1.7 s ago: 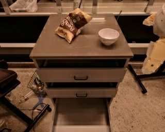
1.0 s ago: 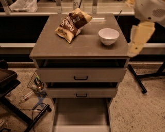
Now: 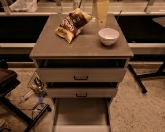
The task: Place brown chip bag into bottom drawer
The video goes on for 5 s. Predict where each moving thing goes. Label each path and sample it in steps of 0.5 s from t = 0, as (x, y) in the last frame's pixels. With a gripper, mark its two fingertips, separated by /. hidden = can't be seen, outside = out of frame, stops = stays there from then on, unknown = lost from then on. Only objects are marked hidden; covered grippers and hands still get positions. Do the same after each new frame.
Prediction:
robot gripper: (101, 26)/(88, 0) (96, 27)/(77, 1) (91, 28)/(66, 1) (88, 29)/(63, 5) (87, 29)/(61, 8) (86, 29)/(61, 9) (85, 30)/(61, 12) (82, 30)/(62, 17) (78, 28)/(66, 21) (75, 27)/(69, 23) (74, 27)/(70, 24)

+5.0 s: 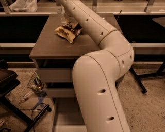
brown chip bag: (73, 26) (75, 19) (79, 11) (93, 3) (105, 2) (114, 8) (114, 24) (111, 38) (113, 39) (129, 56) (133, 72)
robot gripper: (74, 27)/(70, 24) (76, 20)/(73, 16) (80, 11)/(76, 8) (93, 3)/(91, 2) (105, 0)/(103, 0) (112, 5)/(111, 4) (112, 22)/(111, 15) (109, 35)/(108, 28) (111, 36)/(111, 29) (127, 54)/(128, 47) (132, 71)/(133, 64)

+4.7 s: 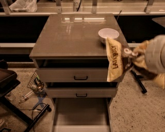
brown chip bag: (134, 61) (132, 77) (131, 93) (129, 103) (124, 105) (112, 110) (104, 113) (99, 116) (92, 118) (90, 118) (89, 119)
robot gripper: (133, 60)/(134, 53) (131, 76)/(133, 70) (130, 91)/(132, 86) (130, 102)/(132, 96) (125, 104)/(127, 98) (112, 109)/(113, 104) (104, 112)/(105, 108) (99, 116)/(100, 112) (92, 118)/(93, 113) (90, 118)/(91, 114) (88, 119)/(90, 114)

